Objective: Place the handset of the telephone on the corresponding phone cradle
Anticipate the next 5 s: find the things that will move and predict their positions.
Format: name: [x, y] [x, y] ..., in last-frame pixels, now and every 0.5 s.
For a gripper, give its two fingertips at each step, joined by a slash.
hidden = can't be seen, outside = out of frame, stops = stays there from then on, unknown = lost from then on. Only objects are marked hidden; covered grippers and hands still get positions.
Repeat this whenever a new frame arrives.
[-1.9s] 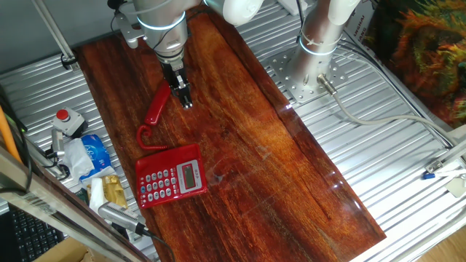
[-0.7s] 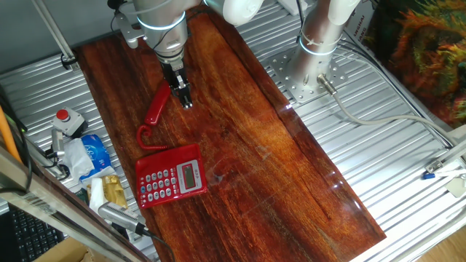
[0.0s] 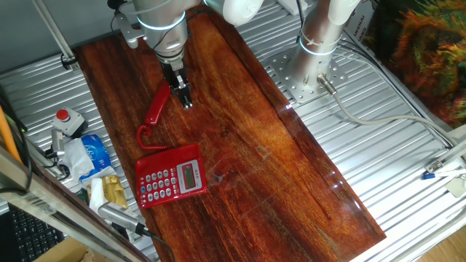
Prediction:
gripper: [186, 107]/[172, 83] [186, 107]/[172, 84] [182, 101]/[175, 93] [179, 93]/[178, 91] [173, 89]/[161, 84] [175, 91]/[148, 82] [169, 92]/[140, 83] [170, 99]/[144, 86] [167, 102]/[145, 91] stops

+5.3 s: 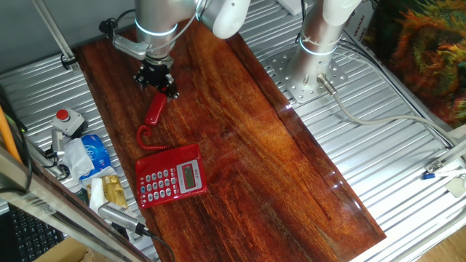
gripper: [166, 101]/[146, 91] [169, 101]/[143, 89] [169, 100]/[142, 89] [169, 101]/[143, 91] [169, 106]/[143, 96] [169, 109]/[143, 99] [169, 111]/[144, 101] [166, 111]/[147, 103] [162, 110]/[151, 106] [161, 107]/[151, 102] [161, 107]/[151, 101]

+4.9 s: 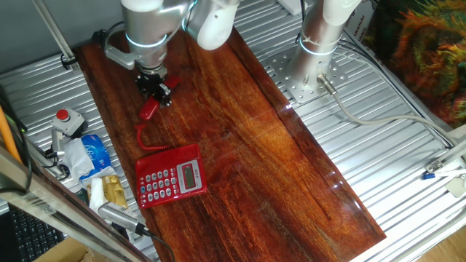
red telephone handset: [159, 98] [159, 100] [157, 106] [154, 112] [151, 119] [151, 128] [152, 137] [153, 144] [153, 148] [155, 152] [159, 154]
gripper: [161, 106]/[151, 101] [160, 111]/[152, 103] [156, 114]/[151, 105] [150, 119]/[146, 109] [147, 130]/[144, 119] [146, 139]/[144, 128] [146, 147]/[145, 136] [149, 153]/[147, 141] [149, 157]/[148, 146] [149, 162]/[147, 150] [153, 164]/[151, 152]

